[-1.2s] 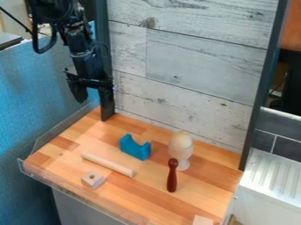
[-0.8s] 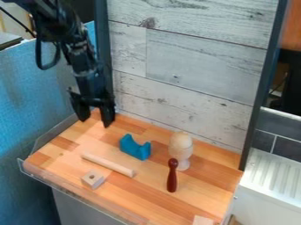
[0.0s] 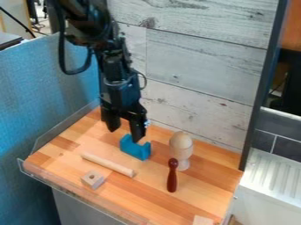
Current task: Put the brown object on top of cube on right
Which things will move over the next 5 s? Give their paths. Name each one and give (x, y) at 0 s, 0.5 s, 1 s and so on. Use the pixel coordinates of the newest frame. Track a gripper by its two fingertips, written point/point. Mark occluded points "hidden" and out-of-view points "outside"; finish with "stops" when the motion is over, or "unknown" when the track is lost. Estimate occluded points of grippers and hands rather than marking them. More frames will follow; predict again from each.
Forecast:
brown wooden peg: (172, 176) (172, 176) (172, 176) (171, 175) (170, 175) (170, 174) (171, 175) (175, 183) (178, 192) (183, 200) (188, 206)
black robot gripper: (112, 132)/(135, 142) (135, 136)/(160, 149) (148, 142)/(171, 157) (152, 150)/(170, 162) (156, 157)/(170, 167) (160, 163)/(169, 171) (159, 163)/(169, 171) (162, 170)/(172, 179) (164, 177)/(174, 188) (169, 185)/(179, 197) (174, 191)/(184, 203)

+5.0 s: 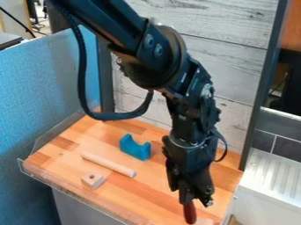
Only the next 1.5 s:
brown wooden peg: (188, 206) (192, 212) (196, 217) (201, 214)
black robot gripper: (174, 191)/(184, 203) (179, 195)/(189, 208) (183, 199)/(193, 212) (188, 196)/(198, 210)

